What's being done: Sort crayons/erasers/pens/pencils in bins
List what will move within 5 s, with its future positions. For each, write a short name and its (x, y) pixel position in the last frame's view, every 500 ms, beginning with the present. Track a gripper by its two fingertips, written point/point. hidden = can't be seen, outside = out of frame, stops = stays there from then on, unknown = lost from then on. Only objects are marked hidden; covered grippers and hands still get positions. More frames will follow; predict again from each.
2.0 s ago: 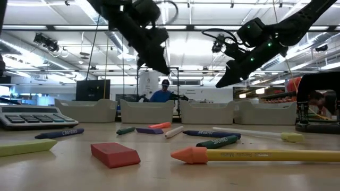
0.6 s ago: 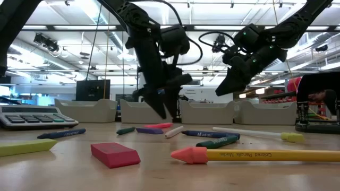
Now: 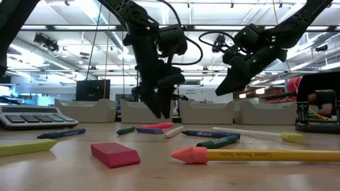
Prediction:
bright pink pen: (158, 126) (151, 126) (151, 124) (159, 116) (183, 96) (204, 88) (214, 112) (218, 124) stops
robot's left gripper: (160, 118)/(168, 118) (157, 129)/(163, 131) (160, 128)/(164, 130) (175, 118)/(177, 119) (198, 88)/(199, 88) (212, 65)/(213, 63) (202, 51)/(202, 50) (199, 68)/(199, 68) (195, 81)/(195, 81) (196, 88)/(196, 88) (195, 89)/(195, 89)
robot's right gripper: (216, 92)/(217, 95) (216, 93)/(218, 96) (217, 94)/(218, 96) (218, 94)/(219, 95) (226, 65)/(227, 67) (229, 65)/(231, 68) (222, 59)/(225, 63) (228, 92)/(230, 94) (232, 117)/(232, 117) (230, 126)/(231, 124) (231, 126)/(231, 125)

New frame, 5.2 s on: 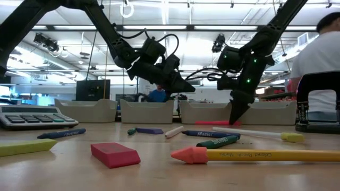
bright pink pen: (218, 123) (234, 101) (250, 88) hidden hidden hidden hidden hidden hidden hidden hidden
robot's left gripper: (195, 89)/(195, 89) (195, 90)/(195, 90) (195, 91)/(195, 91) (195, 92)/(195, 91) (195, 93)/(195, 92) (195, 93)/(195, 92) (195, 93)/(195, 92) (195, 92)/(195, 92) (183, 99)/(183, 99) (175, 90)/(175, 90) (169, 102)/(169, 101)
robot's right gripper: (231, 124)/(231, 123) (245, 98)/(245, 97) (270, 93)/(272, 92) (276, 97)/(279, 94) (269, 104)/(274, 103) (276, 119)/(282, 117) (277, 119)/(283, 117) (273, 103)/(279, 103) (268, 94)/(271, 97) (252, 79)/(253, 84) (250, 90)/(249, 89)

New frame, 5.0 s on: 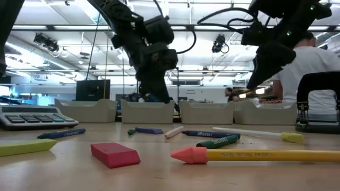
robot's left gripper: (169, 102)/(169, 101) (172, 101)/(175, 97) (171, 103)/(178, 99) (173, 96)/(179, 93) (186, 88)/(190, 86) (184, 103)/(189, 102) (180, 120)/(186, 120) (180, 111)/(185, 110) (174, 118)/(184, 117) (166, 128)/(181, 128) (167, 129)/(180, 130)
robot's right gripper: (250, 90)/(249, 89) (227, 86)/(227, 84) (218, 84)/(220, 84) (219, 98)/(220, 98) (220, 85)/(218, 87) (235, 87)/(233, 89) (234, 86)/(232, 88) (233, 85)/(231, 87) (229, 82)/(227, 84) stops

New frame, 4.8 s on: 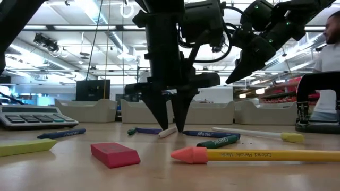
pale pink pen: (168, 132) (167, 132) (164, 132) (160, 131) (159, 130) (163, 130) stops
robot's left gripper: (166, 129)/(181, 130) (168, 129)/(178, 130) (170, 129)/(180, 129) (172, 129)/(179, 129) (179, 127)/(181, 127) (186, 122)/(187, 122) (199, 110)/(199, 110) (182, 110)/(185, 110) (177, 116)/(180, 116) (168, 120)/(177, 120) (166, 133)/(173, 134)
robot's right gripper: (229, 81)/(227, 83) (227, 80)/(226, 82) (226, 80)/(225, 82) (231, 84)/(230, 86) (238, 89)/(237, 92) (247, 77)/(246, 82) (260, 53)/(259, 60) (265, 58)/(263, 64) (265, 57)/(262, 63) (266, 56)/(263, 62) (271, 50)/(266, 57)

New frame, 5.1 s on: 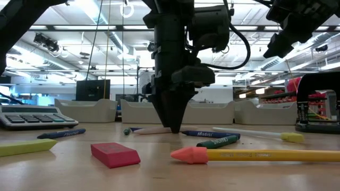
pale pink pen: (165, 130) (166, 130) (191, 120) (195, 128) (195, 128) (195, 128) (195, 128) (195, 128) (193, 127) (195, 109) (212, 100)
green crayon: (127, 131) (116, 131) (106, 131) (105, 131) (106, 131) (110, 131) (115, 131) (120, 131) (122, 131) stops
robot's left gripper: (167, 133)/(172, 134) (168, 133)/(169, 134) (190, 101)/(190, 101) (192, 105)/(192, 105) (179, 106)/(179, 106) (168, 96)/(168, 96) (169, 105)/(169, 105) (174, 100)/(174, 100) (173, 101)/(173, 101) (173, 101)/(173, 101) (178, 95)/(178, 95)
robot's right gripper: (270, 50)/(265, 57) (269, 50)/(264, 57) (256, 46)/(254, 51) (249, 32)/(251, 35) (244, 64)/(244, 66) (220, 98)/(219, 98) (220, 119)/(216, 116) (223, 130)/(218, 126) (219, 130)/(218, 129) (217, 112)/(217, 112) (230, 99)/(230, 99)

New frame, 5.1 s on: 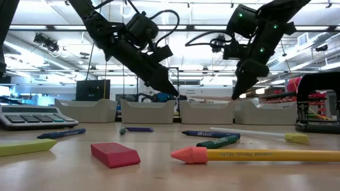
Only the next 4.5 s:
pale pink pen: (215, 98) (231, 95) (246, 92) (262, 91) (271, 93) (275, 94) (277, 96) hidden hidden hidden
robot's left gripper: (178, 94)/(178, 94) (178, 87)/(178, 87) (181, 78)/(181, 78) (180, 75)/(181, 75) (173, 75)/(173, 76) (170, 76)/(171, 76) stops
robot's right gripper: (234, 99)/(234, 99) (245, 92)/(245, 91) (257, 84)/(258, 84) (271, 89)/(272, 88) (282, 92)/(282, 91) (285, 93)/(285, 92) (285, 94)/(285, 93) (285, 95)/(287, 92) (279, 94)/(281, 91) (271, 93)/(273, 91)

